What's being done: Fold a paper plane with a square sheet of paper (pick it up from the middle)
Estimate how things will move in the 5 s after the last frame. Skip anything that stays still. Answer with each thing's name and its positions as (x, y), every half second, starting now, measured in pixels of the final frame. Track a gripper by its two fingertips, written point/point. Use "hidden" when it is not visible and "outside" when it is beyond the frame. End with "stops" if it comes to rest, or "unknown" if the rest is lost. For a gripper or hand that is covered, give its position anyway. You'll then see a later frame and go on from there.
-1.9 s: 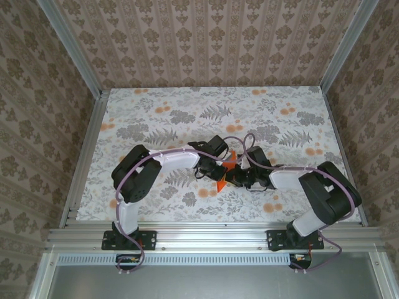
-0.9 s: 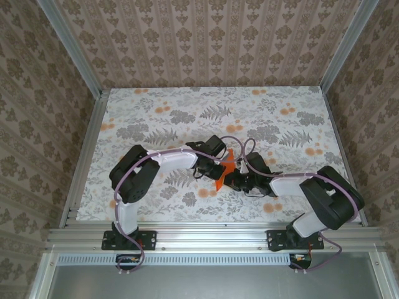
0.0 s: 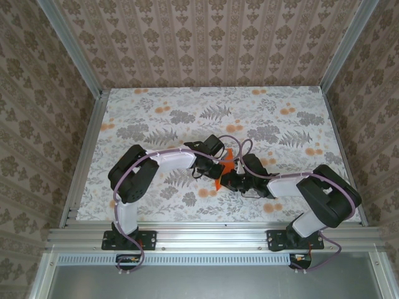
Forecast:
orange folded paper: (224, 168) (224, 168) (224, 168) (224, 168) (223, 168) (223, 168) (221, 168) (218, 168) stops
robot's left gripper: (216, 175)/(217, 175) (216, 175)/(216, 175) (216, 175)/(216, 175) (216, 175)/(216, 175) (215, 175)/(216, 175) (214, 174)/(215, 174) (213, 174)/(213, 174) (210, 174)/(213, 175) (203, 166)/(206, 167) (211, 176)/(212, 176) (213, 181)/(214, 181)
robot's right gripper: (219, 182)/(219, 183) (217, 185)/(217, 185) (217, 187)/(218, 187) (231, 172)/(232, 172) (227, 156)/(227, 156) (226, 159)/(226, 159) (226, 160)/(227, 160) (228, 157)/(230, 158) (228, 169)/(229, 170) (210, 172)/(211, 172) (211, 173)/(211, 173)

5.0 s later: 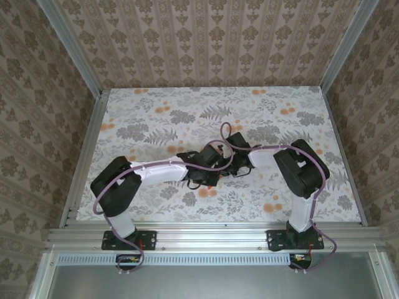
robot's left gripper: (213, 181)/(214, 181) (215, 180)/(215, 181) (213, 184)/(213, 184) (212, 186)/(212, 186) (212, 186)/(212, 186) (212, 185)/(212, 186) (212, 185)/(212, 186) (211, 187)/(212, 187) (219, 160)/(220, 160) (215, 169)/(215, 169) (211, 173)/(211, 173)
robot's right gripper: (211, 173)/(211, 173) (212, 171)/(213, 172) (212, 171)/(213, 171) (214, 171)/(214, 171) (217, 163)/(218, 164) (217, 177)/(217, 178) (225, 165)/(226, 166) (232, 159)/(234, 161) (236, 157)/(240, 159) (231, 168)/(236, 171) (228, 170)/(234, 174)

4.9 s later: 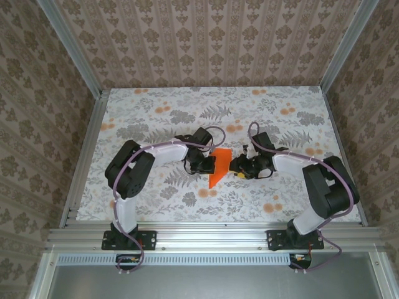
robot's left gripper: (211, 173)/(212, 173) (211, 174)/(211, 174) (211, 174)/(212, 174) (211, 174)/(212, 174) (211, 174)/(212, 174) (208, 175)/(210, 175) (212, 181)/(220, 183) (213, 188)/(222, 192) (209, 185)/(217, 189) (210, 184)/(213, 185) (210, 184)/(211, 184)
robot's right gripper: (229, 170)/(234, 174) (226, 167)/(231, 171) (224, 164)/(230, 168) (222, 162)/(226, 165) (219, 164)/(222, 165) (221, 167)/(221, 168) (226, 172)/(226, 172) (228, 176)/(228, 176) (223, 170)/(223, 171) stops

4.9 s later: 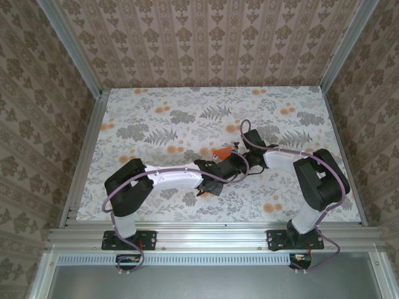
robot's left gripper: (210, 184)/(211, 184) (208, 183)/(211, 184) (209, 183)/(209, 183) (208, 182)/(208, 182) (208, 182)/(209, 182) (208, 182)/(208, 182) (207, 182)/(207, 182) (207, 182)/(207, 182) (205, 178)/(208, 178) (207, 176)/(211, 176) (210, 176)/(211, 176)
robot's right gripper: (221, 169)/(222, 170) (221, 169)/(222, 170) (221, 169)/(222, 170) (219, 165)/(222, 168) (217, 164)/(222, 167) (218, 157)/(225, 161) (218, 166)/(220, 167) (211, 165)/(213, 166) (210, 164)/(212, 165) (210, 164)/(212, 165) (213, 162)/(218, 165)

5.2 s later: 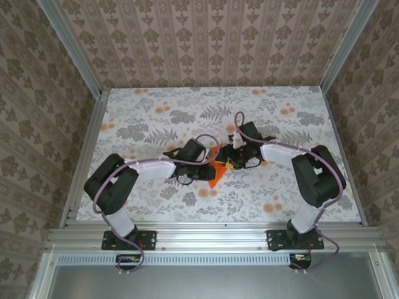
robot's right gripper: (214, 161)/(222, 165) (213, 164)/(221, 168) (213, 166)/(221, 169) (214, 167)/(222, 169) (216, 168)/(221, 169) (219, 169)/(220, 169) (220, 169)/(220, 169) (221, 170)/(221, 170) (220, 169)/(220, 169) stops

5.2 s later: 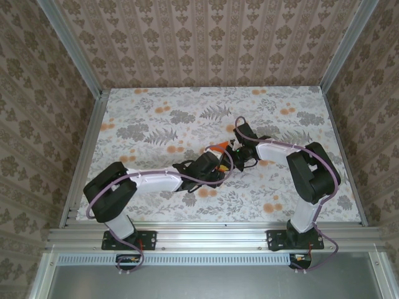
robot's left gripper: (211, 172)/(220, 176) (209, 171)/(218, 174) (208, 173)/(216, 176) (209, 175)/(214, 176) (209, 174)/(215, 176) (210, 174)/(215, 175) (213, 175)/(213, 175) (209, 178)/(210, 178) stops
robot's right gripper: (218, 167)/(218, 167) (218, 167)/(218, 167) (218, 166)/(218, 166) (218, 166)/(218, 166) (218, 165)/(218, 166) (218, 165)/(218, 166) (217, 165)/(219, 166) (218, 158)/(226, 163) (218, 162)/(219, 163) (212, 162)/(213, 163) (210, 164)/(212, 164)

